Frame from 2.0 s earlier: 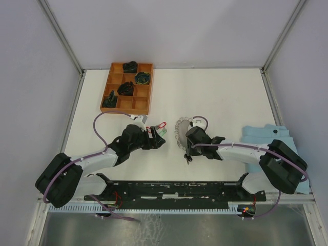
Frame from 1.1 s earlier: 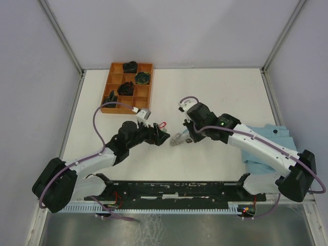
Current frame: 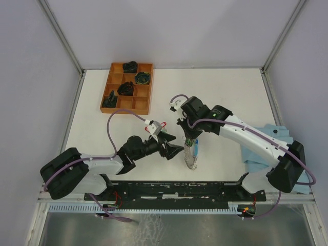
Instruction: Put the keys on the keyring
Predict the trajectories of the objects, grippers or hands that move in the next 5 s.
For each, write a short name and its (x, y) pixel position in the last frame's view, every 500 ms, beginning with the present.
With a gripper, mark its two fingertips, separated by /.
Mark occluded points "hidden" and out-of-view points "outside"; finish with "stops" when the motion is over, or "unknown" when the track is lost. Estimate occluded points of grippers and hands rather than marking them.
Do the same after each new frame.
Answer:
robot's left gripper: (176, 137)/(183, 147) (181, 144)/(185, 148) (184, 146)/(184, 146) (182, 144)/(182, 144) (180, 144)/(180, 145) (176, 146)/(179, 148) (175, 145)/(176, 145) (165, 147)/(168, 149) (161, 153)/(164, 154) (161, 155)/(165, 156) (167, 152)/(170, 154)
robot's right gripper: (186, 136)/(186, 136) (183, 136)/(183, 136) (180, 135)/(183, 133) (184, 141)/(187, 140) (178, 145)/(181, 144) (177, 141)/(180, 141) (180, 143)/(184, 142) (176, 155)/(180, 153) (174, 155)/(178, 154) (173, 153)/(175, 153) (175, 150)/(179, 149)

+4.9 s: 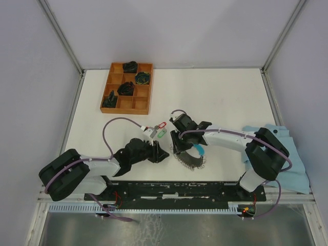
robot's left gripper: (166, 153)/(169, 154) (175, 151)/(177, 152) (175, 150)/(177, 151) (172, 147)/(174, 149) (168, 149)/(171, 152) (171, 149)/(173, 152) (174, 149)/(175, 151) (174, 150)/(174, 150) (171, 147)/(171, 147) stops
robot's right gripper: (174, 152)/(178, 150) (185, 146)/(189, 144) (188, 147)/(193, 145) (188, 147)/(192, 145) (186, 148)/(191, 146) (186, 149)/(191, 147) (186, 150)/(190, 147) (186, 149)/(190, 147) (180, 147)/(183, 143) (175, 143)/(177, 138) (174, 145)/(174, 143)

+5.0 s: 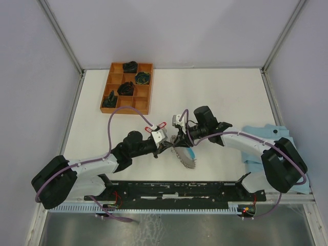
large keyring with blue handle: (184, 152) (176, 150) (176, 150) (172, 153) (171, 153) (173, 151) (167, 146) (165, 144) (171, 148) (174, 153) (176, 155)
robot's left gripper: (172, 144)/(172, 144) (169, 139)/(171, 142) (167, 136)/(169, 140) (169, 138)/(171, 142) (172, 138)/(172, 139) (172, 136)/(172, 136) (165, 128)/(167, 129) (155, 128)/(161, 130) (162, 132)/(166, 137) (169, 137)/(172, 143) (172, 139)/(173, 143)
robot's right gripper: (174, 145)/(174, 144) (174, 141)/(174, 141) (175, 138)/(175, 138) (176, 139)/(176, 139) (174, 139)/(174, 139) (174, 138)/(174, 138) (170, 132)/(170, 132) (174, 135)/(174, 135) (176, 137)/(176, 137) (176, 140)/(176, 140) (175, 143)/(175, 143)

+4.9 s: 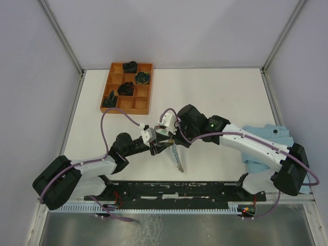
large keyring with blue handle: (176, 155) (174, 156) (169, 156) (169, 153) (170, 152) (170, 155) stops
robot's right gripper: (175, 143)/(175, 143) (175, 145)/(175, 145) (175, 144)/(176, 141) (176, 142)/(179, 137) (174, 142)/(176, 137) (171, 143)/(172, 139) (169, 142)/(170, 139) (169, 140)/(169, 139) stops

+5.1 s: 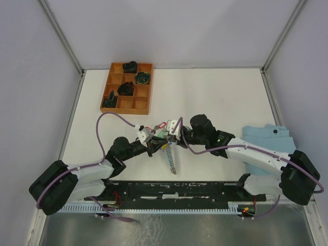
large keyring with blue handle: (170, 156) (170, 156) (168, 156) (160, 149) (154, 143) (151, 142) (152, 142) (158, 149) (164, 159) (168, 166) (168, 165)
key with green tag: (162, 133) (162, 133) (162, 133) (162, 133) (162, 134) (161, 134) (165, 133) hidden hidden (203, 146) (196, 147)
robot's left gripper: (167, 139)/(167, 140) (168, 140)/(168, 140) (166, 142)/(166, 142) (158, 143)/(158, 143) (146, 131)/(146, 131) (146, 131)/(146, 131) (147, 133)/(147, 133) (152, 137)/(152, 137) (161, 150)/(161, 150) (164, 152)/(164, 152) (165, 150)/(165, 150)
robot's right gripper: (169, 139)/(169, 139) (168, 140)/(168, 140) (168, 141)/(168, 139) (168, 124)/(172, 118) (162, 130)/(167, 126) (159, 130)/(163, 126) (165, 131)/(168, 130) (183, 129)/(183, 129) (208, 121)/(208, 121) (204, 141)/(204, 141) (193, 142)/(199, 141)

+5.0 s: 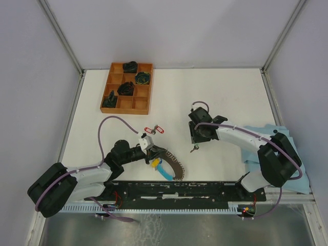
key with green tag: (195, 147) (195, 147) (195, 147) (195, 147) (196, 146) (196, 143) hidden hidden (195, 143) (195, 139) (195, 138)
robot's right gripper: (193, 141)/(200, 140) (195, 151)/(200, 150) (195, 144)/(198, 143) (195, 144)/(197, 144) (197, 145)/(197, 145) (201, 132)/(201, 132) (208, 129)/(208, 129) (197, 145)/(197, 145) (189, 141)/(189, 141) (187, 128)/(191, 129) (194, 131)/(197, 131)

